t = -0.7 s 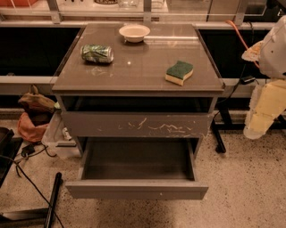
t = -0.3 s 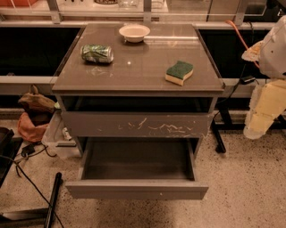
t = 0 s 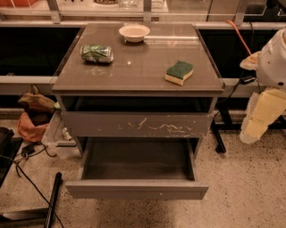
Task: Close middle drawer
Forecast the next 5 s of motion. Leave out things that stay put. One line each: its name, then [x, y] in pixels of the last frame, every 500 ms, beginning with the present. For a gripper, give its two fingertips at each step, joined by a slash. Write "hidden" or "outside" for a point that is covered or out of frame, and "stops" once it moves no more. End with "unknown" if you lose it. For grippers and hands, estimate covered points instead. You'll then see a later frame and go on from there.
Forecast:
grey drawer: [138, 170] [138, 170] [138, 170] [138, 170] [138, 170] [138, 170] [138, 170] [138, 170] [138, 169] [138, 166] [138, 160]
robot gripper with yellow fingers: [247, 140]/[241, 65] [225, 160]/[221, 99] [214, 171]/[212, 114] [208, 177]/[208, 118] [187, 201]/[185, 143] [166, 224]/[163, 167] [166, 226]/[162, 171] [159, 226]/[157, 182] [156, 226]/[155, 187] [155, 224]/[154, 185] [156, 213]/[157, 174]

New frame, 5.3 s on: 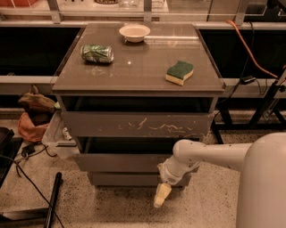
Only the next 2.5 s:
robot gripper with yellow fingers: [157, 205]/[158, 166] [155, 200]/[157, 162] [153, 188]/[155, 155] [154, 189]/[156, 156] [163, 192]/[168, 155] [185, 205]/[200, 161]

